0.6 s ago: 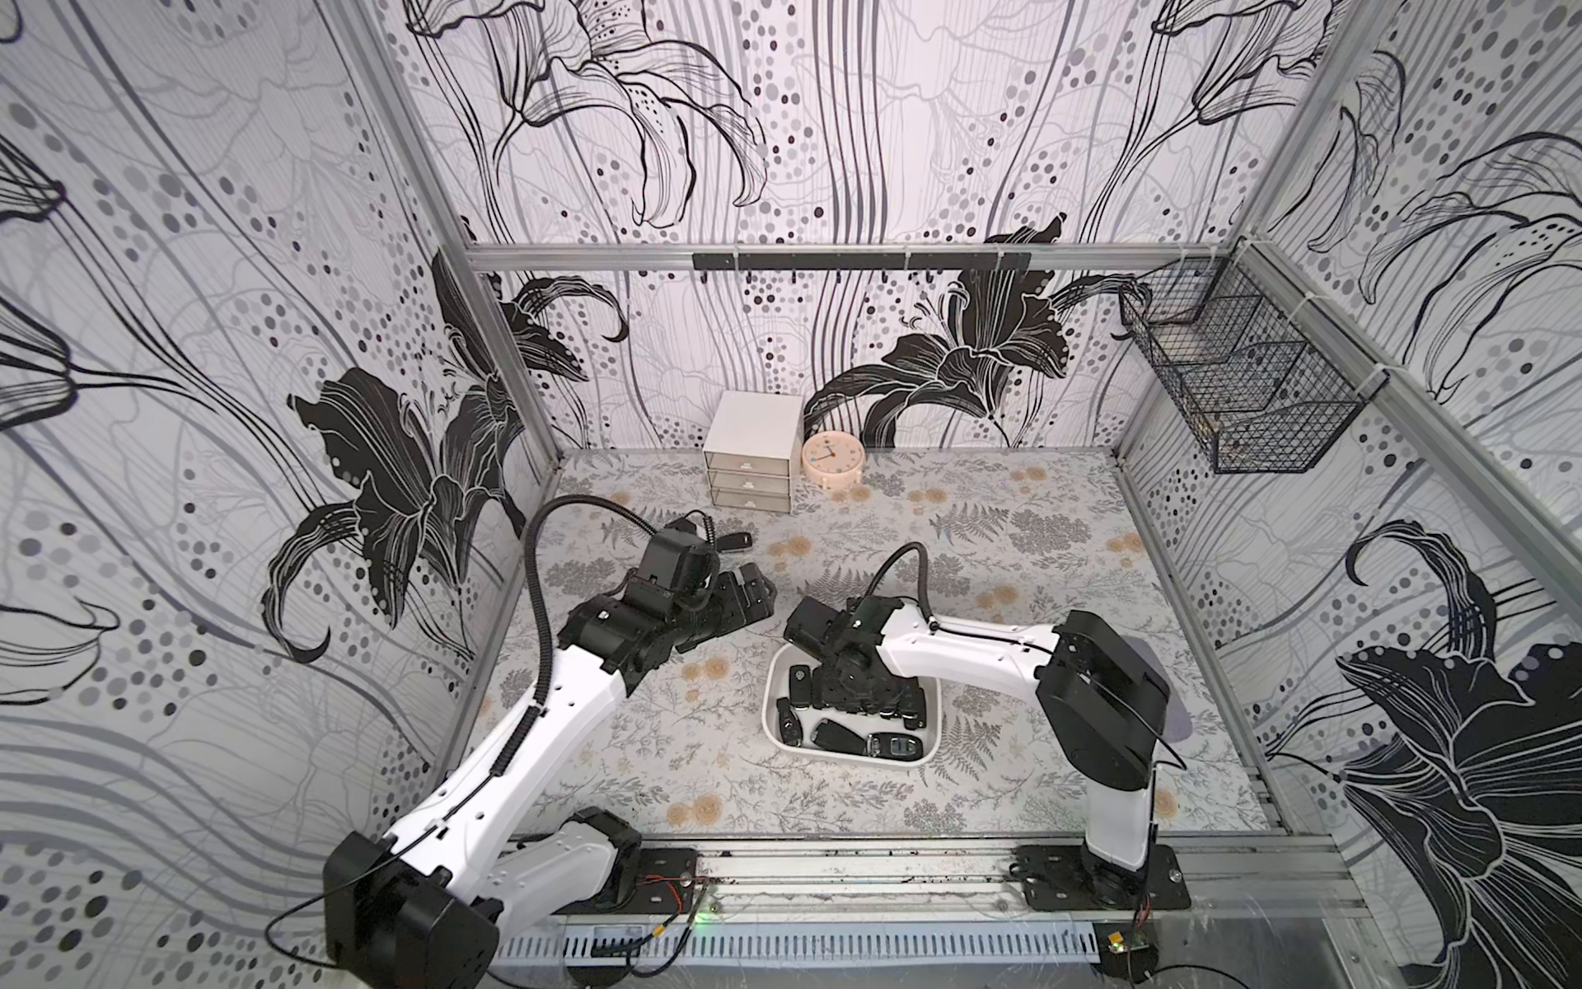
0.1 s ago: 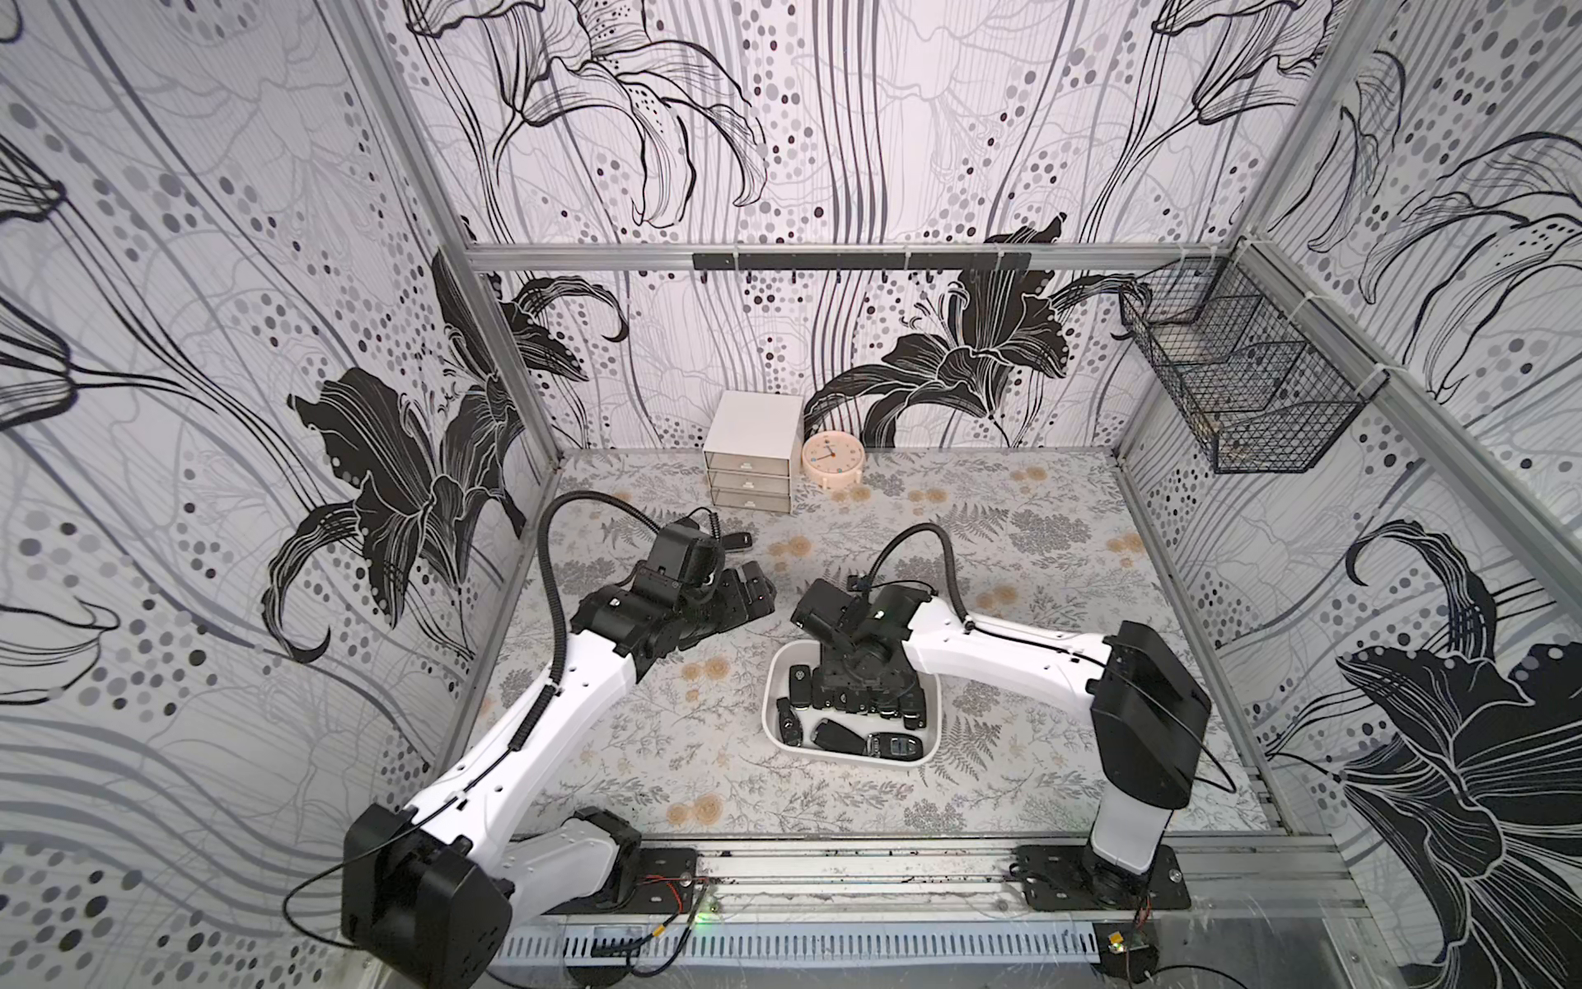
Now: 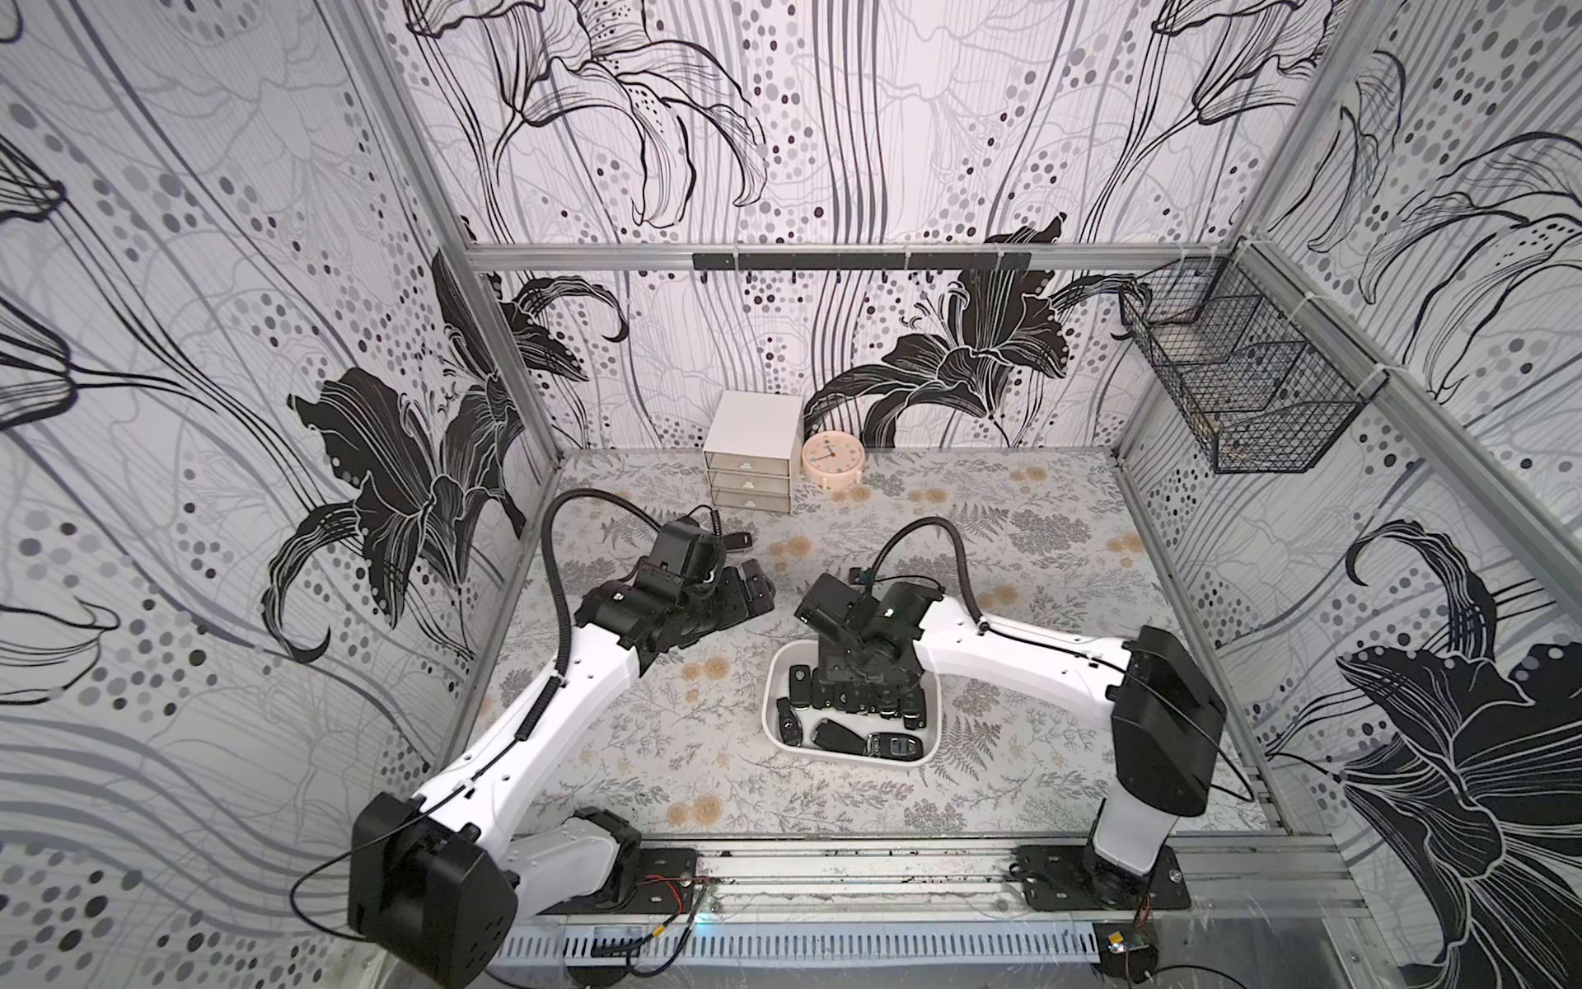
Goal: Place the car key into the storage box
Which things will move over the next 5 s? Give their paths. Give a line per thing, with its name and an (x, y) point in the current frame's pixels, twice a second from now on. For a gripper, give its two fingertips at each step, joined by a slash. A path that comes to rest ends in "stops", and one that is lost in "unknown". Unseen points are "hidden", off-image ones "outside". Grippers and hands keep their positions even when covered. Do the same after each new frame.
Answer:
black car key: (734, 539) hidden hidden hidden hidden (740, 550) (764, 581) (787, 611) (810, 651) (819, 680) (818, 687)
left gripper: (771, 608)/(759, 574) (769, 579)/(739, 572) (767, 550)/(719, 570) (765, 535)/(711, 565) (755, 540)/(719, 558) (750, 548)/(730, 555) (772, 580)/(754, 584) (795, 611)/(777, 612) (819, 651)/(800, 649) (829, 682)/(809, 678) (829, 690)/(807, 685)
right gripper: (831, 685)/(885, 685) (849, 655)/(882, 638) (867, 625)/(879, 591) (878, 608)/(880, 566) (879, 610)/(881, 568) (881, 613)/(882, 571) (884, 629)/(882, 592) (888, 645)/(882, 613) (898, 661)/(888, 630) stops

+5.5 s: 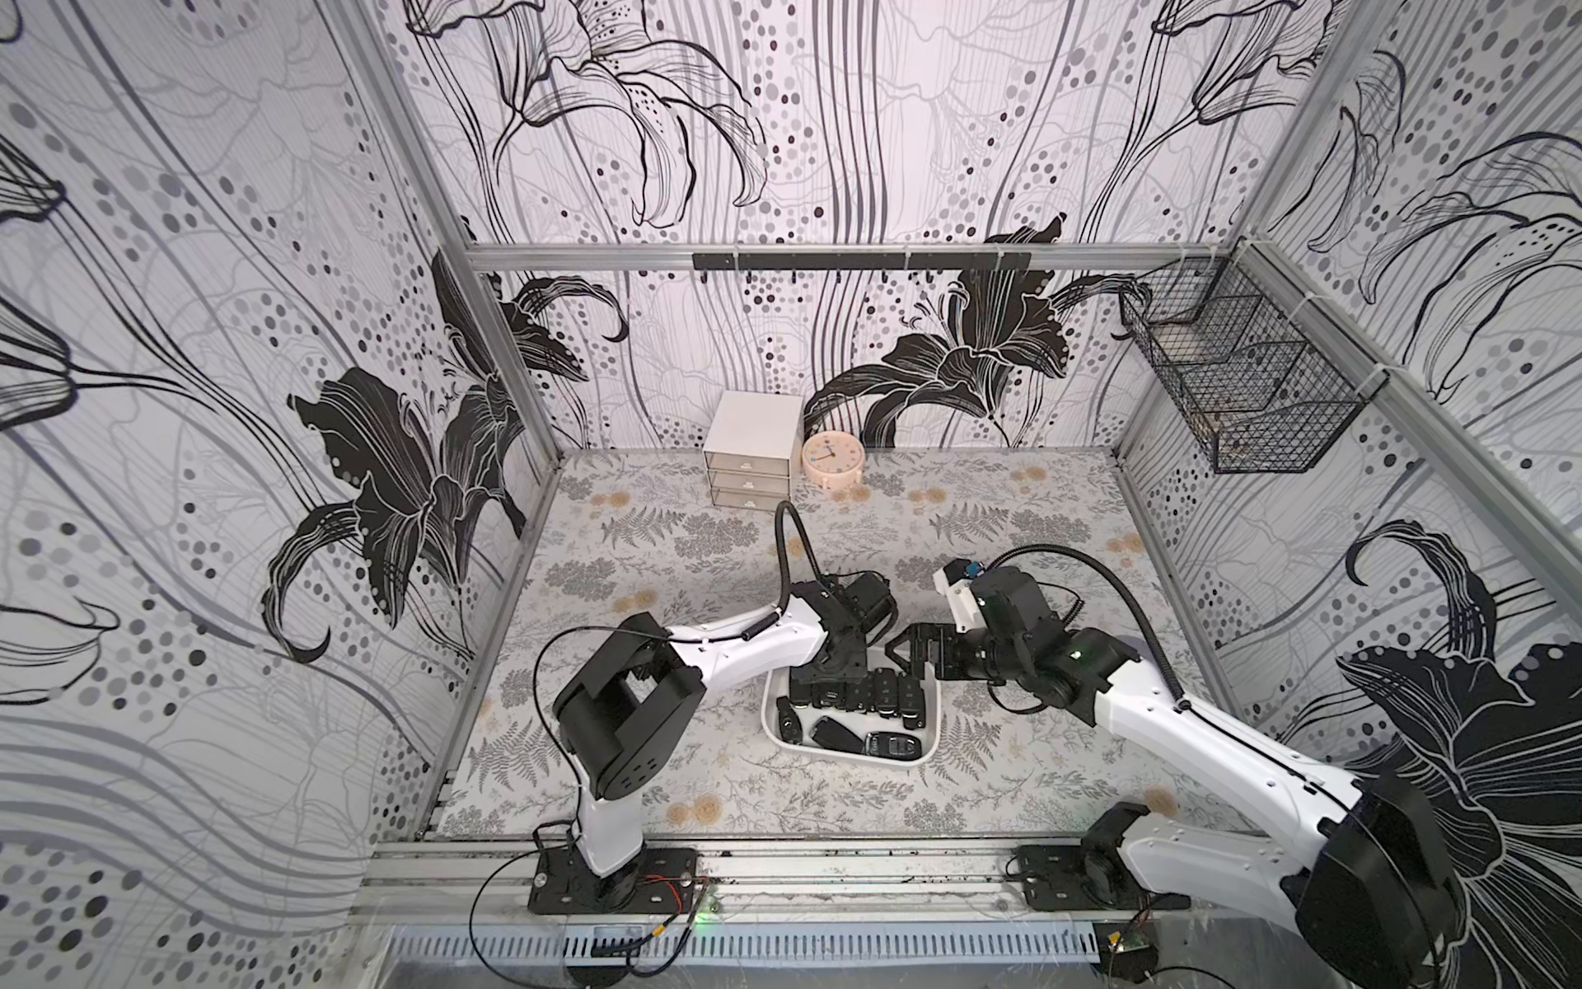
black car key: (818, 687) (818, 687) (816, 687) (800, 688) (768, 690) (737, 692) stops
white storage box: (853, 702) (853, 702) (850, 702) (831, 702) (798, 703) (765, 704) (751, 705) stops
left gripper: (831, 690)/(806, 685) (842, 647)/(796, 651) (824, 617)/(775, 625) (801, 624)/(762, 621) (766, 631)/(729, 625) (731, 638)/(696, 629) (677, 623)/(642, 616) (653, 612)/(630, 598) (663, 616)/(649, 589) stops
right gripper: (900, 673)/(890, 640) (904, 679)/(894, 645) (917, 707)/(910, 666) (898, 715)/(895, 676) (865, 707)/(861, 667) (832, 698)/(827, 659) (894, 649)/(892, 609) (984, 629)/(984, 592) (1011, 635)/(1011, 602) stops

